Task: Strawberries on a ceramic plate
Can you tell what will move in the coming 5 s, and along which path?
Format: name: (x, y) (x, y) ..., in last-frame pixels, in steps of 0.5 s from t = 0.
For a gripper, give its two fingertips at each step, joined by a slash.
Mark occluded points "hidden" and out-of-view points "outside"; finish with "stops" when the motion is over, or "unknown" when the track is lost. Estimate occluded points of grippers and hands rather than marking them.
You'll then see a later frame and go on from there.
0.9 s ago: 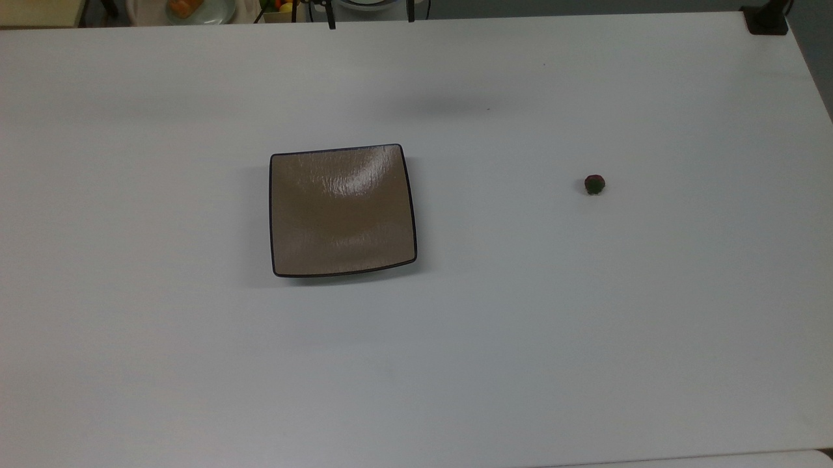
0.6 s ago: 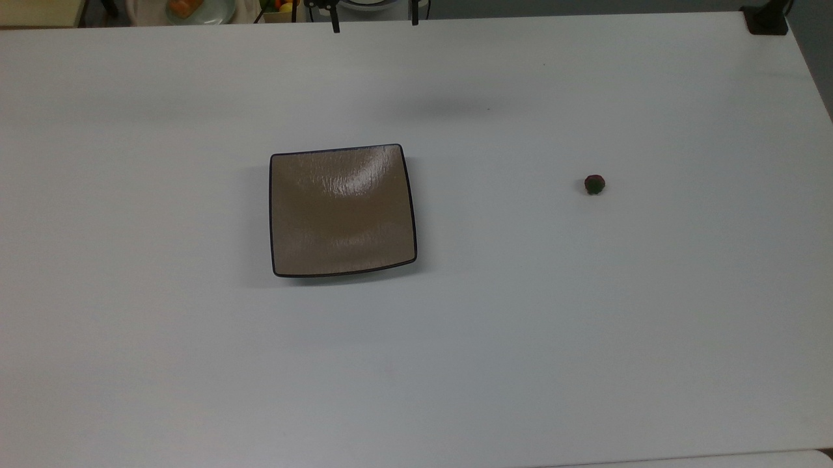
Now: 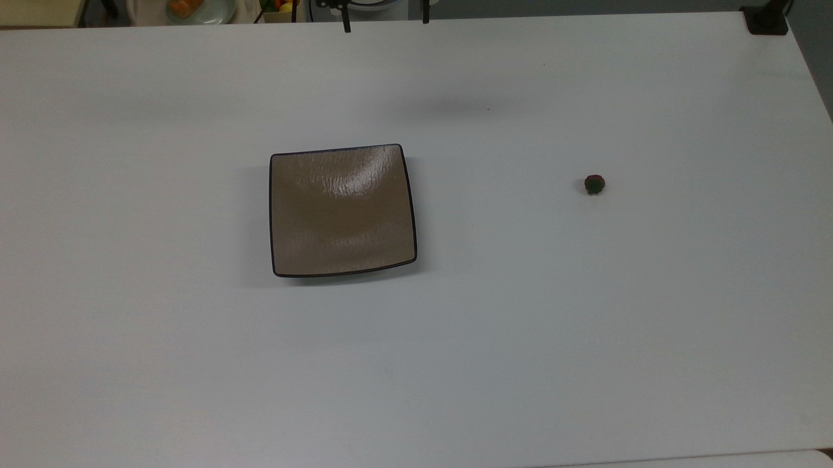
small red and green strawberry: (595, 185) (595, 185) (595, 185) (595, 185) (595, 185) (595, 185) (595, 185) (595, 185) (597, 185) (600, 165) (579, 114)
gripper: (351, 30)/(421, 22) (409, 24)/(477, 11) (512, 14)/(579, 4) (578, 43)/(643, 30) (588, 107)/(646, 93) (584, 152)/(636, 138) (579, 179)/(629, 166) (578, 195)/(619, 183) (590, 196)/(606, 192) (599, 187)/(616, 182) (575, 125)/(596, 122)

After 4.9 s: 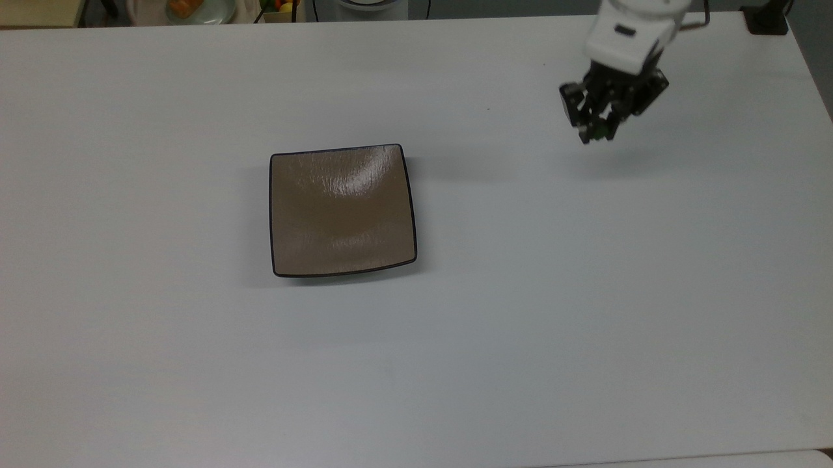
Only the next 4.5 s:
small red and green strawberry: (597, 129) (529, 76) (456, 35) (361, 58) (325, 128) (330, 188) (341, 213) stops
gripper: (587, 145)/(607, 142) (527, 75)/(550, 71) (444, 50)/(468, 45) (348, 68)/(372, 64) (309, 146)/(332, 142) (322, 196)/(343, 192) (338, 228)/(357, 224) (334, 231)/(368, 223) (315, 219)/(375, 206) (291, 101)/(361, 90)

